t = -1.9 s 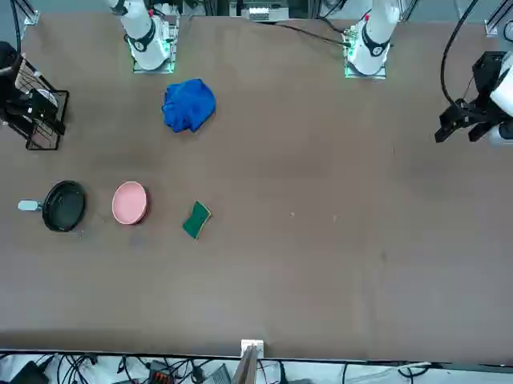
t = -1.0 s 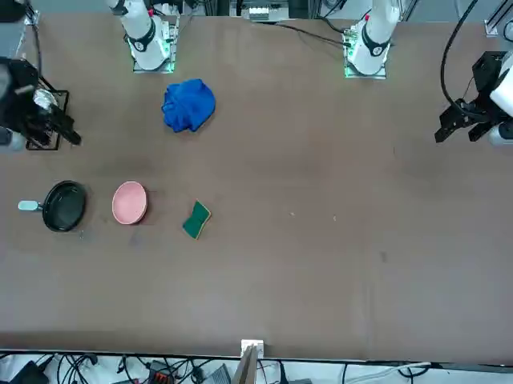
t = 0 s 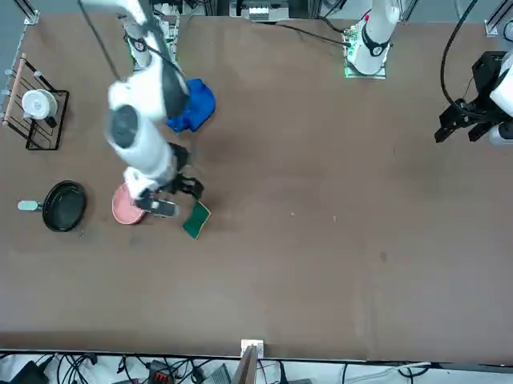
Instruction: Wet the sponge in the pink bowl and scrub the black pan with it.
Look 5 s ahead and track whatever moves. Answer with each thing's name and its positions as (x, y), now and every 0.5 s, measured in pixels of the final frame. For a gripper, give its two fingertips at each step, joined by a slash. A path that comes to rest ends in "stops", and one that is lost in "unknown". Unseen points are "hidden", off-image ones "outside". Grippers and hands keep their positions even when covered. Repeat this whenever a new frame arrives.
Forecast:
green and yellow sponge: (196, 220) (196, 220) (196, 220) (196, 220) (196, 220) (196, 220) (196, 220) (179, 214) (162, 209) (145, 204) (128, 201)
left gripper: (199, 197)/(172, 190) (211, 206)/(186, 198) (208, 218)/(185, 208) (206, 223)/(184, 213) (206, 225)/(185, 214) (204, 224)/(189, 216) (200, 222)/(193, 218) (183, 216)/(176, 213) (167, 210)/(158, 208) (150, 205)/(141, 203) (133, 202)/(123, 200)

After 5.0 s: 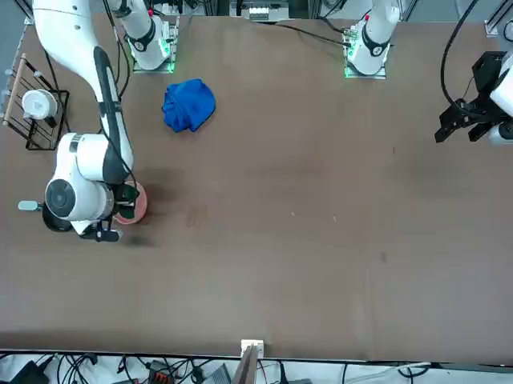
green and yellow sponge: (128, 201) (129, 202) (130, 203) (131, 204) (115, 193) (88, 188) (67, 192) (63, 200) (59, 208) (61, 215) (69, 207)
left gripper: (133, 202)/(123, 200) (134, 203)/(125, 201) (135, 204)/(126, 202) (135, 206)/(127, 203) (119, 194)/(110, 192) (92, 189)/(83, 187) (71, 193)/(62, 192) (67, 201)/(58, 199) (63, 208)/(55, 207) (66, 215)/(57, 214) (73, 208)/(64, 206)

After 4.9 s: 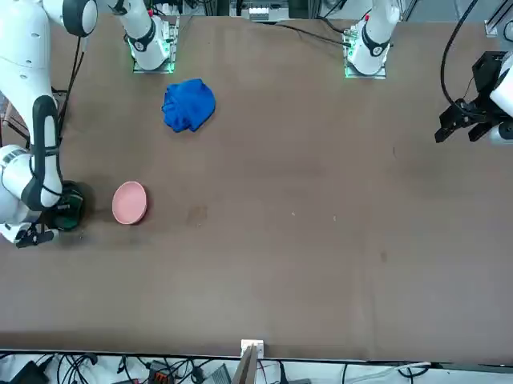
green and yellow sponge: (69, 210) (68, 197) (58, 203) (52, 210) (61, 213) (71, 206) (63, 194) (59, 203) (55, 212) (64, 217) (63, 212)
left gripper: (73, 211)/(64, 210) (72, 197)/(63, 197) (62, 203)/(53, 203) (56, 210)/(48, 210) (66, 213)/(57, 213) (75, 206)/(67, 206) (68, 194)/(59, 194) (64, 203)/(55, 203) (60, 212)/(51, 212) (68, 217)/(60, 217) (67, 212)/(58, 212)

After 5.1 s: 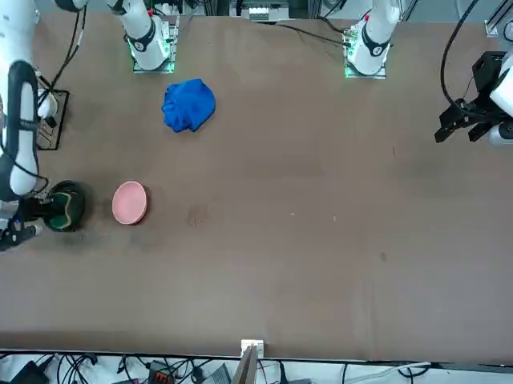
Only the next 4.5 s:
green and yellow sponge: (61, 210) (91, 210) (138, 207) (170, 205) (182, 208) (195, 211) stops
left gripper: (66, 210)/(56, 210) (96, 210)/(86, 211) (142, 206)/(133, 207) (175, 205)/(164, 206) (189, 207)/(175, 209) (203, 210)/(186, 211) (187, 204)/(165, 207) (160, 195)/(134, 200) (128, 181)/(99, 188) (91, 162)/(60, 171)

